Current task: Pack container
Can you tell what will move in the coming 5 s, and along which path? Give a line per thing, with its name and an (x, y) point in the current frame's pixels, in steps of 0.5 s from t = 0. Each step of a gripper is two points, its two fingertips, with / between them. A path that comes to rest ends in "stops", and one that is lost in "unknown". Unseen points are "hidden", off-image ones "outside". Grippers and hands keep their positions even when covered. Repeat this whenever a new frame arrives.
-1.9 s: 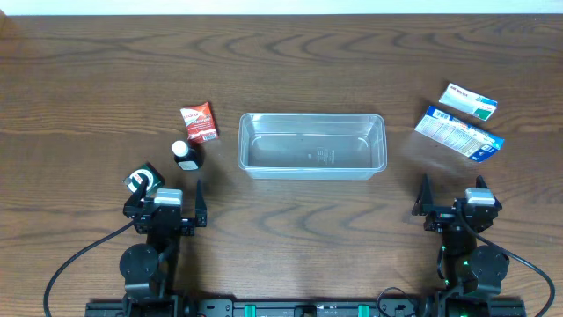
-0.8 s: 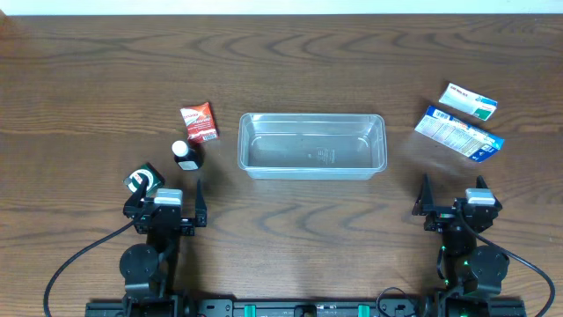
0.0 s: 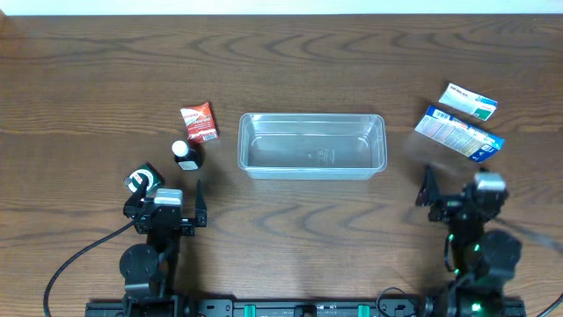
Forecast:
blue Kool Fever box: (459, 134) (459, 134) (459, 134) (460, 134) (462, 134) (465, 135) (427, 93) (355, 118) (337, 137) (335, 144) (332, 145)
robot's right gripper: (429, 165)/(478, 167) (457, 103)/(505, 113) (448, 112)/(487, 101) (445, 126)/(468, 116) (446, 133)/(467, 124) (461, 130)/(461, 130) (446, 87)/(446, 87) (351, 124)/(351, 124) (337, 140)/(337, 140) (332, 144)/(332, 144) (328, 145)/(328, 145)

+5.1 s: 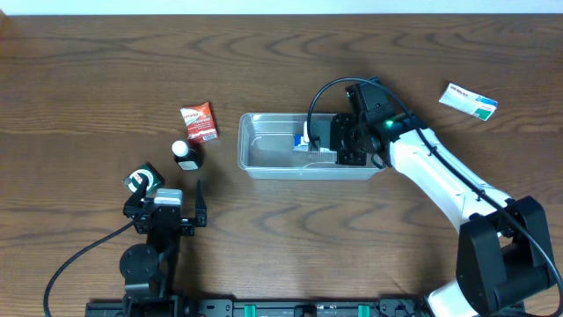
white and green medicine box: (468, 101) (468, 101) (468, 101) (468, 101) (468, 101) (468, 101) (468, 101) (468, 101) (470, 96) (472, 91) (472, 90)
robot's right gripper: (328, 144)/(328, 144) (336, 139)/(336, 139) (335, 155)/(337, 125) (336, 146)/(342, 108) (330, 142)/(342, 103) (363, 104)/(396, 66) (451, 76)/(497, 58) (459, 91)/(500, 73) (458, 100)/(494, 84) (463, 100)/(492, 88) (466, 99)/(492, 103)

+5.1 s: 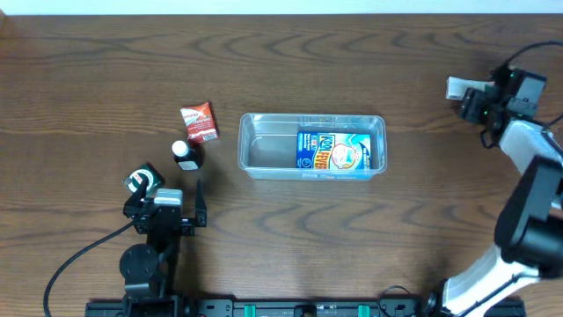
white and green medicine box: (472, 90) (472, 90) (472, 90) (472, 90) (472, 90) (472, 90) (472, 91) (475, 101) (474, 104) stops
robot's right gripper: (464, 97)/(496, 108) (448, 85)/(473, 108) (495, 37)/(531, 69) (490, 63)/(513, 97) (472, 69)/(492, 100) (465, 71)/(485, 102) (466, 82)/(479, 100) (464, 98)/(477, 111) (457, 70)/(472, 82) (467, 74)/(489, 90) (456, 101)/(475, 120)

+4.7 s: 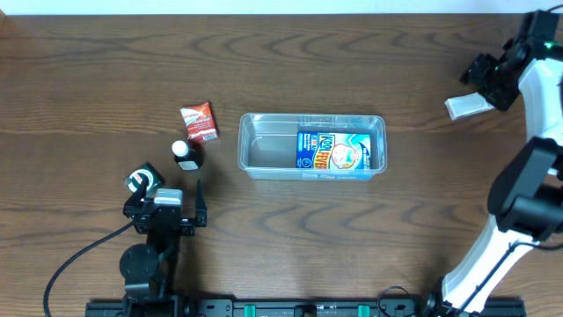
white and green medicine box: (470, 105) (470, 103) (470, 99) (464, 101) (458, 103) (455, 104) stops
robot's right gripper: (463, 82)/(486, 100) (457, 100)/(475, 119) (460, 97)/(475, 113) (466, 100)/(471, 105) (448, 89)/(458, 93) (431, 74)/(446, 72) (436, 80)/(474, 89) (439, 104)/(468, 117) stops

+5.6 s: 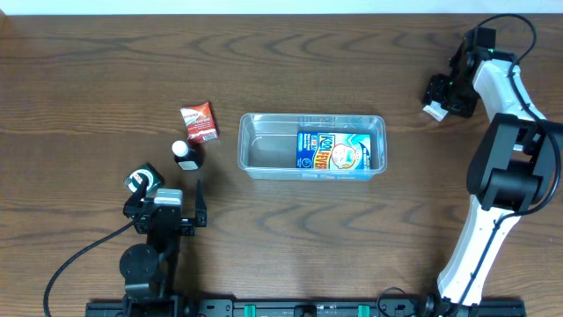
white and green medicine box: (443, 97) (442, 93) (445, 91) (401, 78) (352, 112) (338, 128) (338, 134) stops
robot's right gripper: (425, 102)/(449, 111) (428, 104)/(444, 110) (432, 105)/(445, 110) (403, 89)/(416, 85) (359, 145)/(364, 133) (358, 146)/(358, 131) (358, 147)/(356, 134) (358, 148)/(356, 135) (361, 146)/(358, 128) (361, 149)/(358, 125) (350, 150)/(347, 106)

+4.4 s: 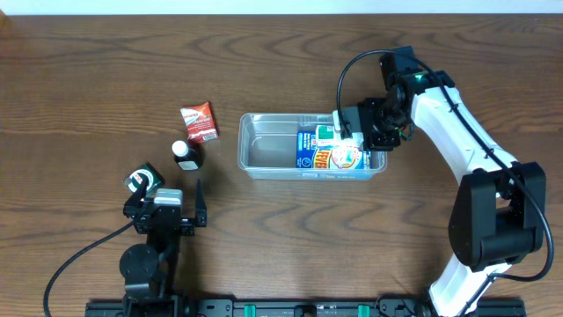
robot's left gripper: (148, 178)/(197, 182) (148, 178)/(197, 182) (148, 178)/(197, 182) (148, 178)/(197, 182) (155, 179)/(202, 183) (149, 154)/(199, 157) (161, 86)/(206, 89) (172, 91)/(212, 88) (180, 118)/(219, 110) (178, 124)/(216, 116) (182, 131)/(215, 123)
robot's right gripper: (361, 150)/(358, 125) (352, 151)/(349, 120) (383, 101)/(407, 51) (483, 79)/(538, 69) (483, 92)/(535, 89) stops

